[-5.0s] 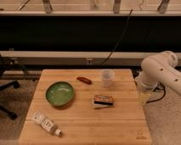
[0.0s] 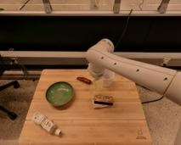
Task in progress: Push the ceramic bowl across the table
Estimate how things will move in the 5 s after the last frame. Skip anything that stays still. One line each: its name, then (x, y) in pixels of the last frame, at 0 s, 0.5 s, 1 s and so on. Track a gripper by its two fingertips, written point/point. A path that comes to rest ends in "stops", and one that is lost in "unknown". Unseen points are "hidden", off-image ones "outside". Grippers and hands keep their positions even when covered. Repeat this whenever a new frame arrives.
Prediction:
robot's right gripper: (98, 91)/(89, 74) (89, 90)/(80, 74) (82, 89)/(73, 74) (78, 89)/(69, 74) (75, 89)/(65, 75) (71, 87)/(67, 82) (69, 87)/(67, 84) (75, 91)/(67, 80) (75, 89)/(70, 81) (75, 84)/(74, 83) (77, 86)/(76, 85)

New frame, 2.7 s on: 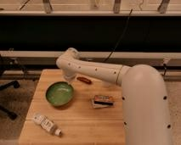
green ceramic bowl: (60, 94) (60, 94) (60, 94) (60, 94) (60, 94) (60, 94) (59, 95) (58, 95) (58, 95) stops
robot's right gripper: (69, 86)/(68, 84) (72, 89)/(68, 82) (76, 91)/(68, 80) (75, 86)/(72, 82) (76, 84)/(75, 84) (77, 87)/(76, 86) (73, 89)/(73, 88) (70, 90)/(70, 90) (72, 92)/(71, 91) (72, 93)/(72, 92) (73, 94)/(72, 93)

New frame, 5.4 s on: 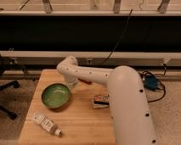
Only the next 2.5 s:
green ceramic bowl: (56, 96) (52, 98) (48, 99) (42, 102) (37, 105) (33, 107)
plastic bottle with white label: (47, 124) (47, 124) (47, 124) (45, 125) (44, 127) (44, 128)
robot's right gripper: (73, 94)/(72, 94) (69, 95)/(68, 94) (65, 96)/(64, 95) (59, 98)/(58, 98) (54, 100)/(53, 99) (51, 102)/(50, 101)

